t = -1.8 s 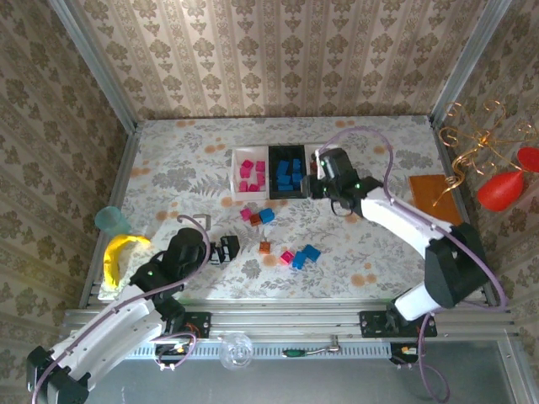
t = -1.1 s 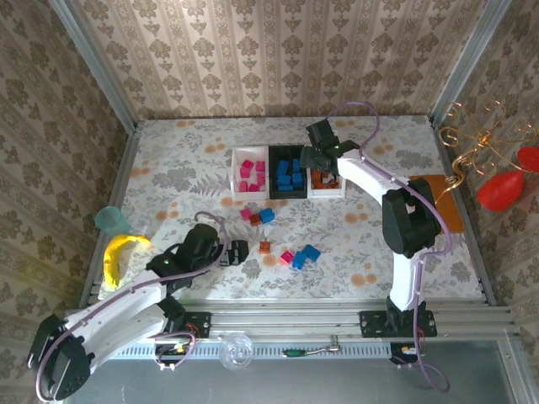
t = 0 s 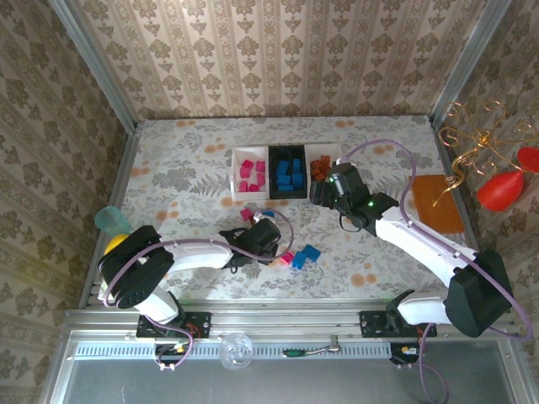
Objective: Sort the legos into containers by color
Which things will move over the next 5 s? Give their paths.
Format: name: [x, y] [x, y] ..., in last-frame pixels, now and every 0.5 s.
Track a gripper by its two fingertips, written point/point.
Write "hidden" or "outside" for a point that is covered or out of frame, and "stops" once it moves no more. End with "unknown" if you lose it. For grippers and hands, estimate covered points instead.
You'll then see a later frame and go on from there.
robot's left gripper: [260, 238]/[275, 243] [268, 236]/[277, 239] [307, 173]/[315, 174] [318, 155]/[333, 156] [297, 152]/[320, 154] [251, 206]/[276, 211] [225, 226]/[250, 228] [222, 228]/[248, 229] stops
robot's right gripper: [320, 182]/[342, 186] [327, 194]/[349, 198] [335, 210]/[356, 215] [330, 213]/[351, 218] [313, 221]/[334, 222] [299, 229]/[321, 228] [287, 253]/[308, 247] [290, 261]/[311, 256] [289, 255]/[305, 251] [294, 231]/[307, 228] [283, 166]/[296, 166]

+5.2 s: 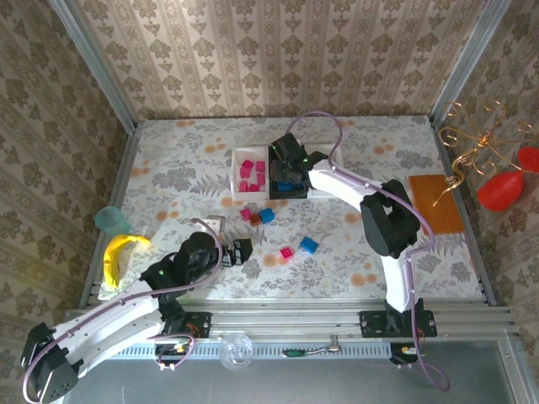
pink lego brick: [286, 252] [286, 252] [286, 252] hidden hidden hidden hidden hidden hidden [248, 178] [248, 178]
blue lego brick: [309, 245] [309, 245] [309, 245] [309, 245] [309, 245] [309, 245] [309, 245] [310, 247] [311, 254] [312, 260] [316, 290]
robot's left gripper: [222, 232]/[248, 233] [235, 235]/[261, 239] [273, 237]/[296, 248] [287, 242]/[303, 252] [289, 245]/[299, 252] [275, 226]/[284, 230] [237, 172]/[246, 172] [237, 155]/[256, 154] [239, 172]/[265, 173] [221, 214]/[248, 214] [212, 227]/[239, 226]
robot's right gripper: [281, 164]/[293, 165] [280, 161]/[300, 163] [304, 196]/[326, 198] [315, 194]/[337, 198] [316, 195]/[338, 199] [318, 197]/[341, 201] [319, 202]/[341, 206] [313, 212]/[335, 215] [299, 237]/[321, 234] [299, 240]/[311, 237] [284, 206]/[297, 203]

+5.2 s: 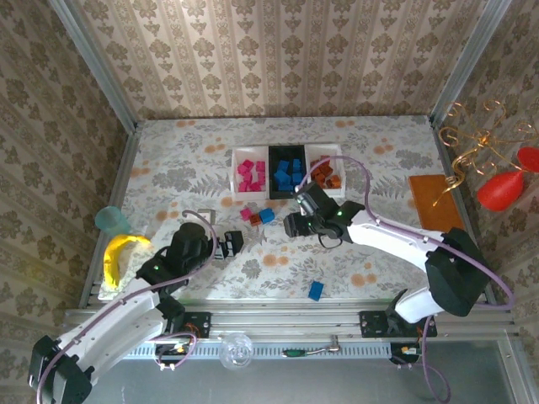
blue lego brick: [316, 290] [316, 290] [317, 293] [313, 285] hidden [292, 168] stops
robot's left gripper: [212, 228]/[238, 227] [213, 232]/[239, 231] [215, 234]/[241, 232] [217, 233]/[242, 232] [217, 235]/[243, 234] [218, 235]/[244, 234] [230, 221]/[249, 220] [236, 202]/[252, 201] [230, 212]/[240, 211] [222, 218]/[243, 216] [225, 221]/[238, 219]
robot's right gripper: [290, 218]/[306, 215] [308, 265]/[330, 263] [307, 284]/[329, 283] [305, 276]/[314, 274] [286, 177]/[294, 177] [277, 150]/[295, 151] [271, 168]/[293, 166] [294, 193]/[315, 193] [303, 192]/[325, 192] stops

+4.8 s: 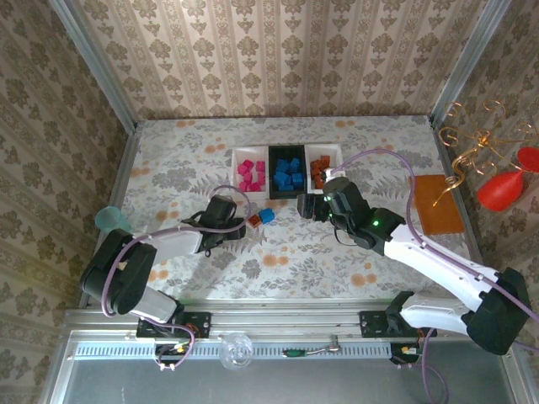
blue lego brick: [267, 215] [267, 215] [267, 215] [267, 215] [267, 215] hidden hidden hidden hidden hidden [280, 159]
orange lego brick: [254, 221] [254, 221] [254, 221] [254, 221] [254, 221] [252, 222] [243, 227] hidden hidden hidden [226, 237]
robot's left gripper: [224, 221]/[241, 220] [227, 220]/[238, 219] [239, 168]/[250, 167] [243, 160]/[259, 158] [227, 174]/[255, 170] [213, 215]/[239, 211] [211, 222]/[237, 217] [210, 223]/[236, 219] [209, 227]/[235, 222] [209, 227]/[235, 223] [211, 232]/[238, 228]
robot's right gripper: [305, 191]/[328, 192] [306, 191]/[329, 192] [308, 197]/[330, 198] [307, 204]/[329, 206] [284, 218]/[305, 218] [260, 208]/[280, 208] [262, 209]/[279, 208] [269, 212]/[281, 211] [289, 178]/[301, 178] [282, 146]/[293, 147] [274, 140]/[294, 142]

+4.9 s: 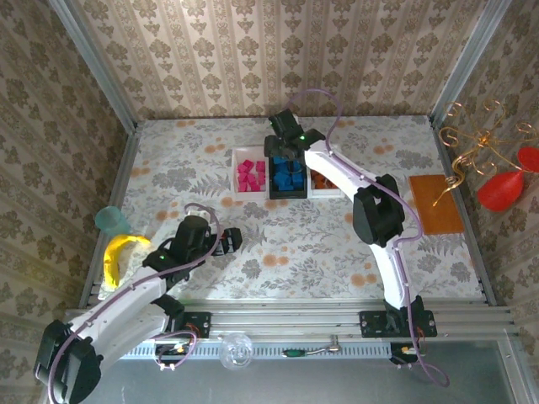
orange lego brick: [226, 237] hidden hidden hidden hidden hidden [334, 174] stops
robot's left gripper: [210, 231]/[237, 227] [218, 232]/[241, 231] [226, 227]/[245, 228] [243, 227]/[252, 228] [305, 179]/[314, 181] [324, 153]/[339, 155] [282, 158]/[309, 162] [186, 190]/[218, 188] [152, 197]/[182, 191] [158, 188]/[187, 186] [155, 189]/[185, 185]
robot's right gripper: [275, 140]/[294, 143] [280, 160]/[301, 162] [301, 178]/[322, 180] [316, 184]/[337, 188] [341, 196]/[363, 201] [345, 202]/[367, 208] [333, 201]/[362, 207] [338, 198]/[368, 206] [346, 193]/[378, 201] [356, 183]/[388, 191] [375, 180]/[406, 188]

